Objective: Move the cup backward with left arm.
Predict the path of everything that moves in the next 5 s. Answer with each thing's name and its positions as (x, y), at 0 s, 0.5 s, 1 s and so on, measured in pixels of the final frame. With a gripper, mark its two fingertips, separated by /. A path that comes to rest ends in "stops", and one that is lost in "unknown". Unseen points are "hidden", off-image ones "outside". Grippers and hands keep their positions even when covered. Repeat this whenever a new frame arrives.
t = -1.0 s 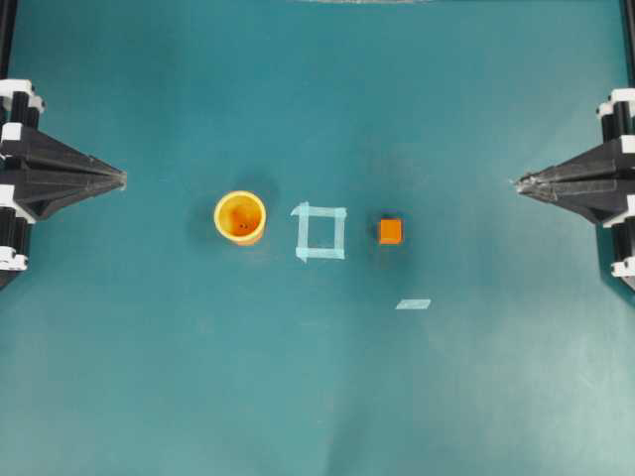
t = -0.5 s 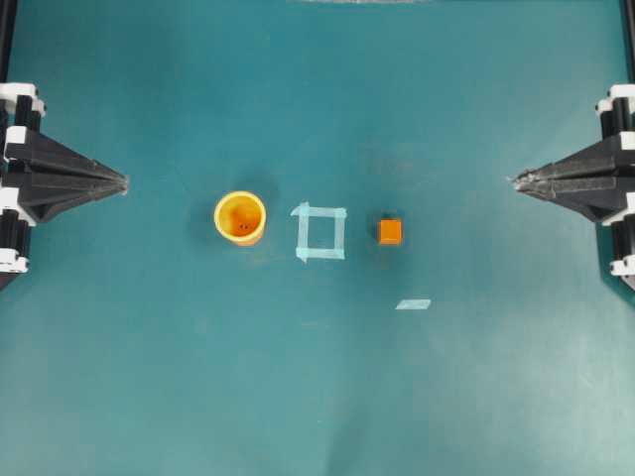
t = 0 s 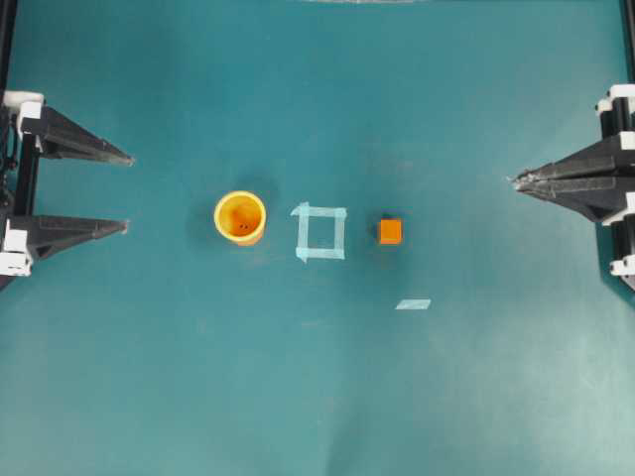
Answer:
orange cup: (240, 218) (240, 218) (240, 218) (240, 218) (240, 218) (243, 219) (246, 220) (250, 219) (252, 210) (252, 165) (245, 110)
robot's left gripper: (143, 146)/(137, 229) (177, 171)/(172, 244) (216, 170)/(217, 236) (219, 178)/(222, 242) (241, 185)/(243, 248) (262, 191)/(264, 253) (279, 192)/(281, 253) (282, 197)/(283, 248) (287, 190)/(289, 242) (284, 133)/(295, 183) (269, 79)/(287, 125)

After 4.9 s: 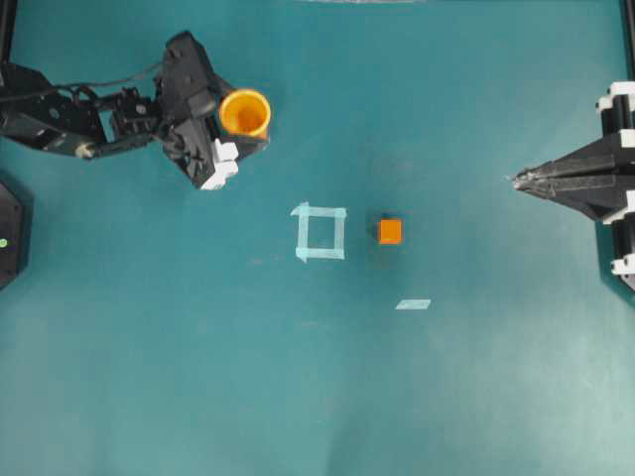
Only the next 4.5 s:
orange cup: (245, 114) (241, 74) (234, 33) (236, 9) (236, 6) stops
robot's left gripper: (270, 86)/(287, 132) (261, 41)/(284, 84) (249, 0)/(277, 40) outside/(282, 17) stops

